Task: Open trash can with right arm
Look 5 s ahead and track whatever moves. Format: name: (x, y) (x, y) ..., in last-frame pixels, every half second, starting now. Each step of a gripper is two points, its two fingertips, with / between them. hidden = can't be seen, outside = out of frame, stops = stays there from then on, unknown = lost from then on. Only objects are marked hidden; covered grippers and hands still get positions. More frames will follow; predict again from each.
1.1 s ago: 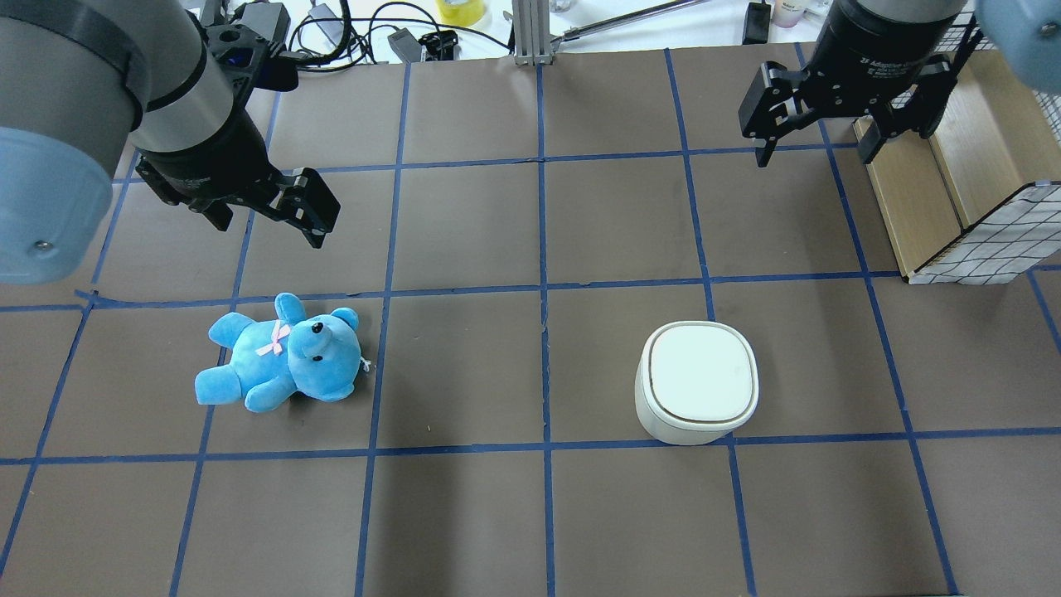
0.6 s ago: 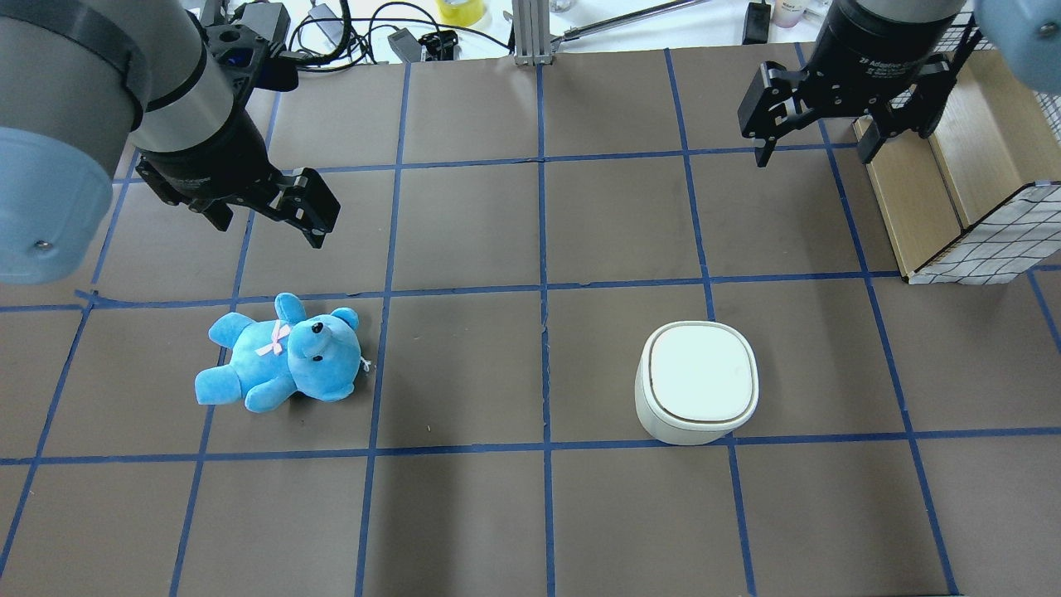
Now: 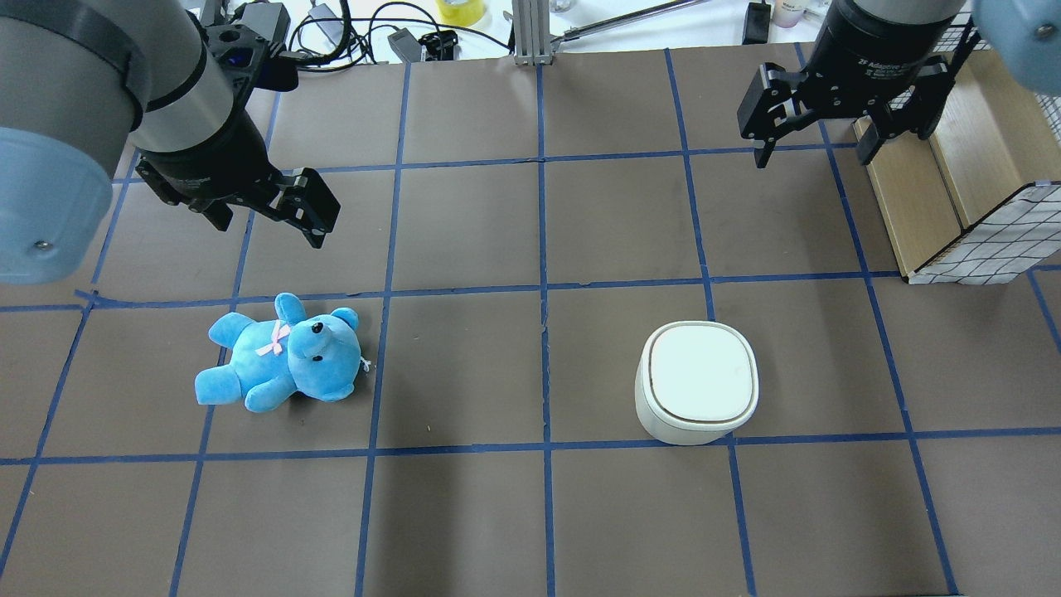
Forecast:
robot's right gripper: (765, 161)/(861, 158) (767, 157)/(863, 155) (773, 153)/(868, 152) (771, 158)/(866, 157) (768, 165)/(864, 165) (761, 166)/(856, 167) (764, 167)/(857, 168) (781, 183)/(831, 183) (802, 218)/(802, 218) (790, 267)/(790, 267) (773, 318)/(774, 318)

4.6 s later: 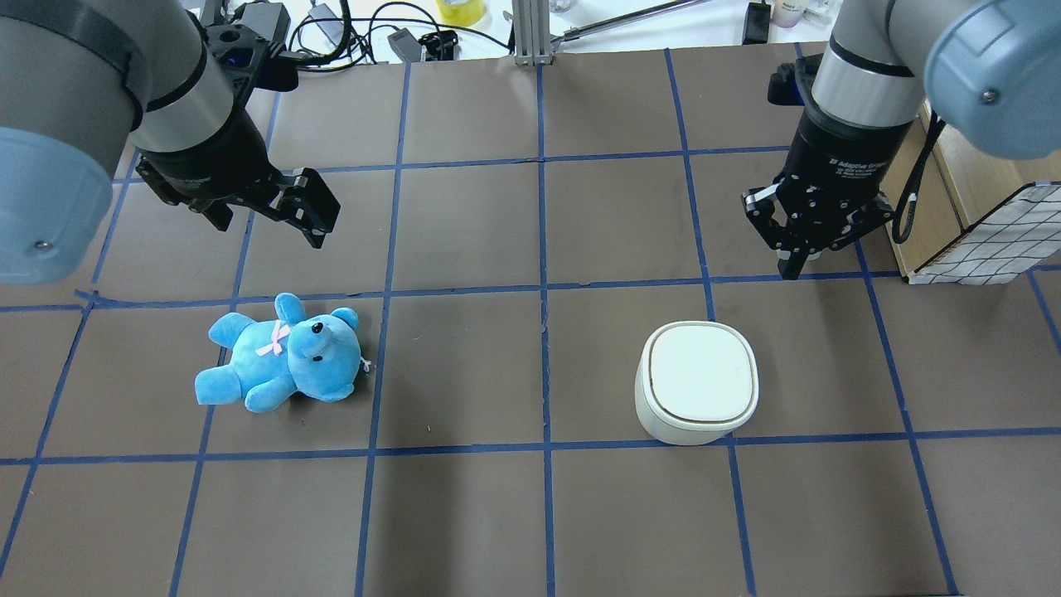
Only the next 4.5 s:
robot's right gripper: (788, 274)/(789, 274) (770, 325)/(770, 325) (755, 358)/(755, 358) (747, 375)/(747, 375) (746, 389)/(746, 389) (743, 400)/(743, 400) (742, 393)/(743, 393) (741, 353)/(750, 354) (748, 249)/(810, 256) (770, 169)/(868, 176)

